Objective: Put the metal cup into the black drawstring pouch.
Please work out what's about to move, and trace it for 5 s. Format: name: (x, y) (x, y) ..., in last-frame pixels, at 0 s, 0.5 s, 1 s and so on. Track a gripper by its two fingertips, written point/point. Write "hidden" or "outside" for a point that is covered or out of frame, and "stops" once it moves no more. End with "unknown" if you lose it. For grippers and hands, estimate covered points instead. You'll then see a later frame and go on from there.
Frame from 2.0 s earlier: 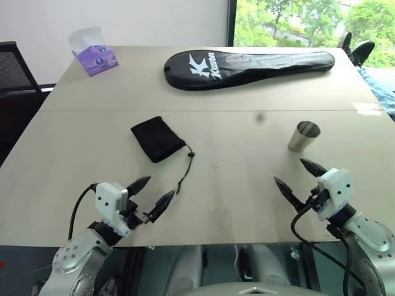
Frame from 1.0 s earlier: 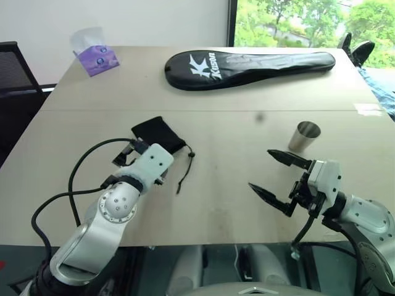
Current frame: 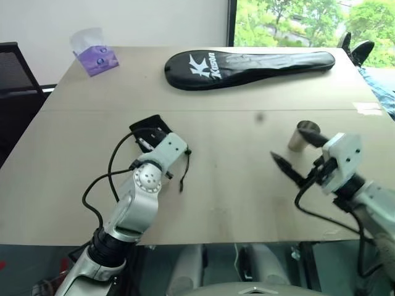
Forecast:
black drawstring pouch: (156, 138) (157, 135) (155, 135) (173, 135) (194, 136) (192, 137) (189, 137) (190, 131) (187, 127) (186, 118) (180, 116)
metal cup: (304, 136) (305, 136) (305, 139) (283, 149) (249, 159) (228, 153) (211, 147) (200, 141) hidden hidden hidden
left gripper: (164, 139)/(170, 144) (162, 136)/(168, 141) (162, 137)/(168, 141) (180, 136)/(184, 141) (201, 138)/(202, 143) (203, 139)/(204, 143) (205, 141)/(206, 144) (212, 138)/(213, 142) (208, 136)/(210, 139) (207, 128)/(209, 132) (202, 124)/(204, 128)
right gripper: (270, 152)/(297, 128) (307, 132)/(322, 123) (307, 136)/(310, 131) (289, 147)/(291, 141) (255, 155)/(258, 151) (232, 152)/(235, 148) (214, 150)/(217, 145) (200, 143)/(204, 138) (194, 135)/(198, 131) (193, 127)/(197, 123) (188, 125)/(194, 120)

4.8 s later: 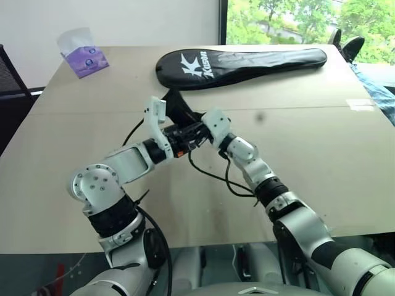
black drawstring pouch: (181, 112) (178, 121) (181, 130) (171, 126) (163, 124) (157, 133) (167, 137) (166, 140) (168, 143) stops
metal cup: hidden hidden (189, 134) (179, 128) (173, 128) (167, 137) (174, 140) (174, 142) (179, 147) (183, 150) (182, 149)
left gripper: (204, 123)/(206, 126) (198, 126)/(200, 129) (185, 122)/(187, 125) (173, 110)/(175, 113) (169, 106)/(171, 109) (161, 116)/(163, 120) (165, 120)/(167, 124) (167, 122)/(170, 124) (159, 118)/(163, 117) (166, 125)/(183, 136) (183, 136)/(199, 149)
right gripper: (189, 120)/(194, 116) (187, 131)/(193, 125) (201, 133)/(215, 114) (215, 148)/(233, 129) (194, 142)/(213, 127) (200, 126)/(205, 121) (221, 108)/(224, 104) (225, 114)/(228, 110) (214, 137)/(219, 130) (220, 152)/(228, 143) (232, 166)/(239, 153)

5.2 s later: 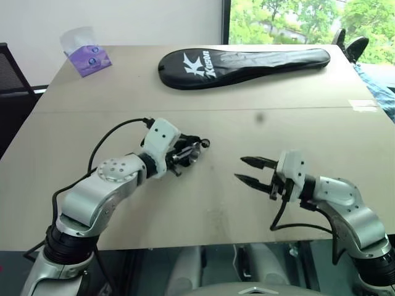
black drawstring pouch: (171, 144) (173, 142) (174, 135) (173, 133) (174, 136) (196, 134) (256, 113) (253, 123) (245, 127) (231, 128) (205, 126)
metal cup: (181, 149) (182, 147) (179, 139) (178, 137) (180, 140) (187, 139) hidden hidden hidden hidden hidden
left gripper: (189, 139)/(198, 147) (185, 138)/(190, 143) (178, 122)/(181, 125) (174, 117)/(177, 120) (174, 120)/(176, 123) (176, 118)/(178, 120) (171, 104)/(175, 102) (190, 95)/(198, 100) (210, 90)/(223, 102) (219, 91)/(230, 102) (209, 97)/(216, 106)
right gripper: (234, 174)/(240, 158) (229, 172)/(243, 141) (228, 165)/(245, 139) (225, 154)/(239, 136) (219, 142)/(226, 133) (222, 111)/(224, 107) (216, 21)/(218, 14) (215, 55)/(217, 49) (210, 73)/(212, 68) (216, 79)/(219, 74) (242, 77)/(245, 71)

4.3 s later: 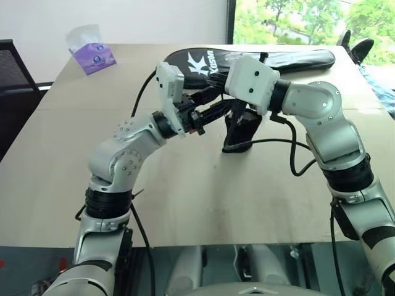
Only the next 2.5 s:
black drawstring pouch: (241, 128) (215, 127) (189, 126) (185, 149) (190, 153) (192, 152)
left gripper: (223, 88)/(236, 101) (213, 95)/(222, 104) (203, 101)/(207, 108) (218, 142)/(222, 148) (170, 140)/(190, 149) (126, 162)/(151, 171)
right gripper: (206, 80)/(209, 75) (232, 78)/(234, 72) (258, 75)/(260, 70) (276, 137)/(278, 133) (278, 175)/(298, 155) (289, 187)/(313, 168)

